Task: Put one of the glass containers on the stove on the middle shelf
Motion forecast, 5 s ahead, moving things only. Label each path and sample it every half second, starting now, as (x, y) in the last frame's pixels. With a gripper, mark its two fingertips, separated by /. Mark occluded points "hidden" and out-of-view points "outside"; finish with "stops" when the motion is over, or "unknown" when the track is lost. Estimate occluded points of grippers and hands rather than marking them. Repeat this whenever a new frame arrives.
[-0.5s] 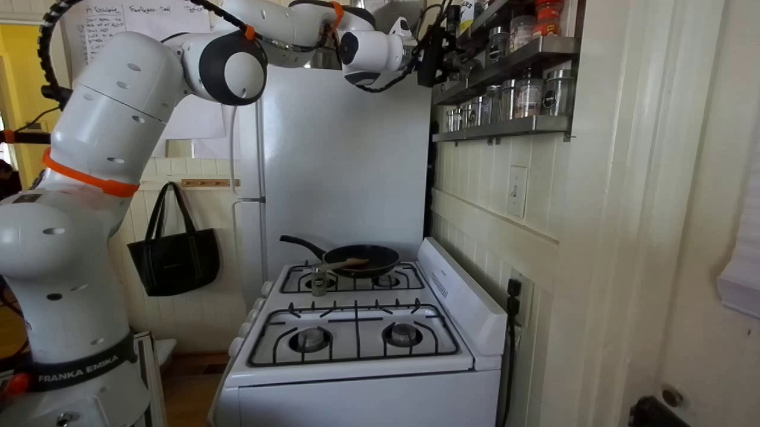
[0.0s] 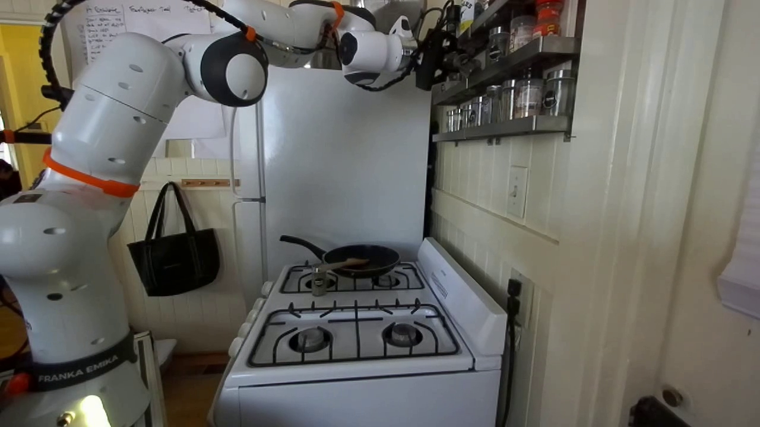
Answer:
gripper: (463, 51)/(458, 69) (468, 55)/(461, 72) (473, 49)/(465, 65) (475, 47)/(465, 61) (475, 46)/(465, 57) (475, 46)/(465, 56) (475, 46)/(459, 60) (471, 60)/(453, 72) (469, 64)/(451, 76) (457, 57)/(442, 70) (419, 62)/(408, 69)

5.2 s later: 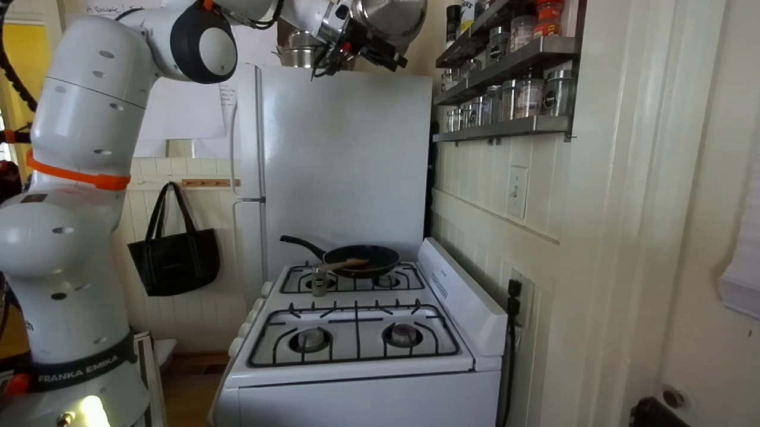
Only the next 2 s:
gripper: (407, 63)/(397, 68) (397, 62)/(398, 58) (385, 78)/(397, 64) stops

